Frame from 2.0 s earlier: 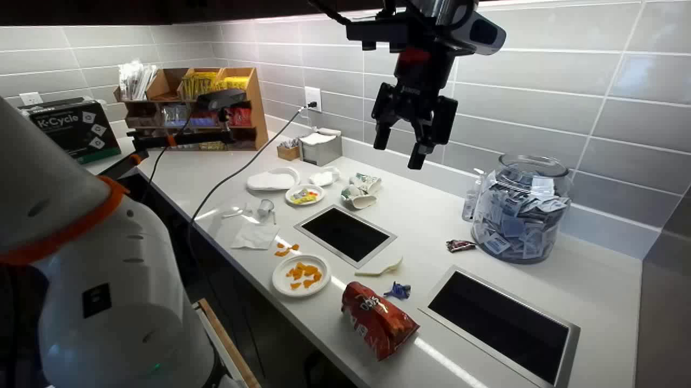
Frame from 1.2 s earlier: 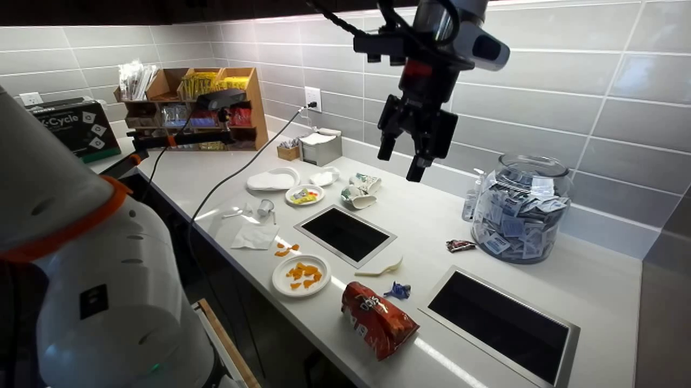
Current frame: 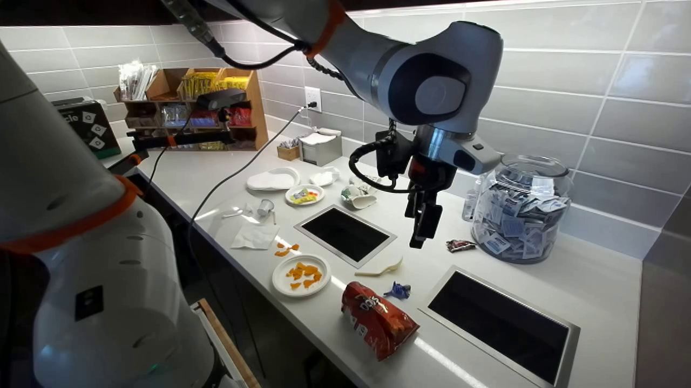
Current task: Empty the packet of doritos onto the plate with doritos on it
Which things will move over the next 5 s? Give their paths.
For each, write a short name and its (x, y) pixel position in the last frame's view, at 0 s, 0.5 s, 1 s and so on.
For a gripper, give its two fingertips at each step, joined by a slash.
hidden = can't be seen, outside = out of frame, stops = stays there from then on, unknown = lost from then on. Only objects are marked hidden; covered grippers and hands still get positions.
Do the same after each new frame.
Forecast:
gripper: (416, 247)/(410, 219) (414, 264)/(417, 237) (400, 281)/(404, 252) (385, 295)/(390, 263) (384, 300)/(391, 266) (374, 306)/(385, 273) (366, 315)/(381, 283) (369, 311)/(384, 286) (378, 308)/(383, 300) (385, 308)/(386, 305) (385, 311)/(396, 291)

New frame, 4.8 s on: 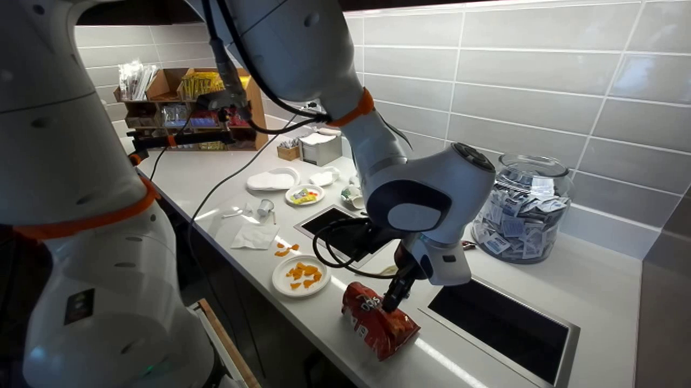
red Doritos packet: (378, 319) (378, 319) (378, 319) (378, 319) (379, 320) (381, 321) (387, 315) (392, 302) (384, 285) (377, 268) (366, 253)
gripper: (386, 310)/(394, 297) (368, 310)/(386, 284) (349, 307)/(372, 286) (347, 315)/(373, 294) (359, 320)/(382, 299) (369, 316)/(377, 309) (386, 311)/(386, 311) (397, 289)/(397, 288) (391, 264)/(391, 264) (376, 243)/(376, 242) (375, 241)/(375, 241)

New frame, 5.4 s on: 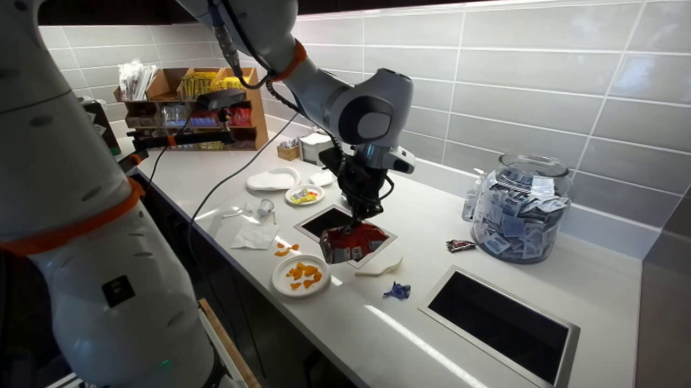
red Doritos packet: (352, 242) (336, 236) (341, 234) (344, 228) (345, 222) (338, 216) (332, 209) (333, 201) (327, 190) (321, 176) (316, 165)
gripper: (356, 227)/(356, 227) (337, 219)/(337, 219) (340, 217)/(339, 217) (342, 213)/(341, 213) (342, 206)/(342, 206) (332, 202)/(331, 202) (326, 195)/(326, 195) (327, 185)/(327, 185) (321, 176)/(320, 176) (314, 163)/(314, 163) (308, 148)/(308, 148)

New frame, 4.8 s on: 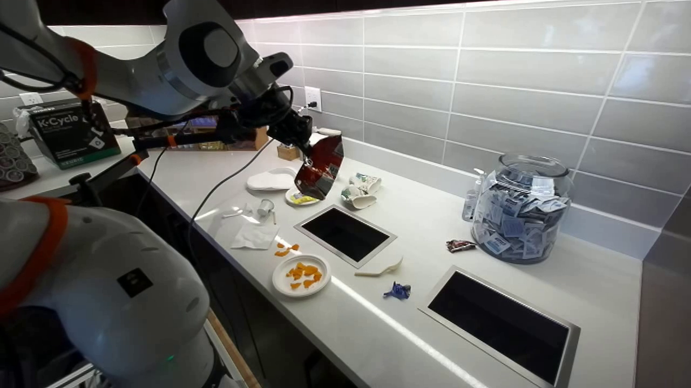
red Doritos packet: (320, 167) (311, 162) (304, 184) (310, 186) (311, 184) (310, 171) (308, 167) (306, 160) (303, 158) (302, 162) (300, 165)
orange Doritos chips: hidden hidden hidden hidden hidden (309, 205) (307, 202) (308, 196) (306, 194) (304, 223) (303, 251)
gripper: (311, 154)/(311, 154) (304, 146)/(304, 147) (299, 167)/(298, 167) (304, 170)/(304, 170) (305, 168)/(305, 168) (302, 157)/(302, 157) (300, 155)/(300, 155) (298, 149)/(297, 149) (294, 147)/(294, 147) (291, 153)/(291, 153) (289, 156)/(289, 156)

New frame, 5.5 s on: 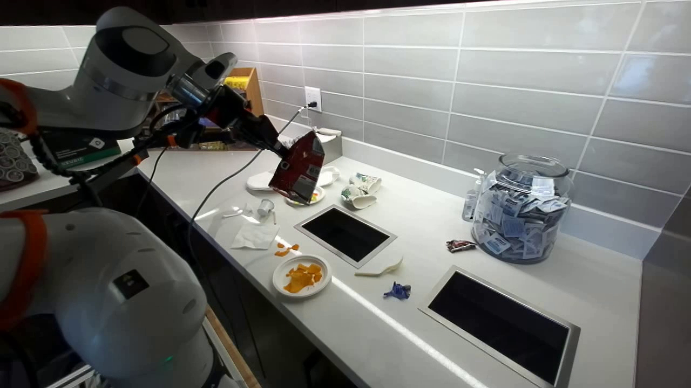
red Doritos packet: (298, 168) (300, 173) (294, 189) (284, 207) (290, 228) (316, 251) (345, 264) (355, 279) (365, 293) (374, 305) (374, 305)
gripper: (290, 156)/(290, 156) (293, 157)/(293, 157) (291, 171)/(291, 171) (284, 185)/(284, 185) (291, 205)/(291, 205) (316, 226)/(316, 226) (345, 240)/(344, 240) (359, 249)/(358, 249) (359, 263)/(355, 262) (369, 258)/(350, 254) (363, 226)/(338, 218)

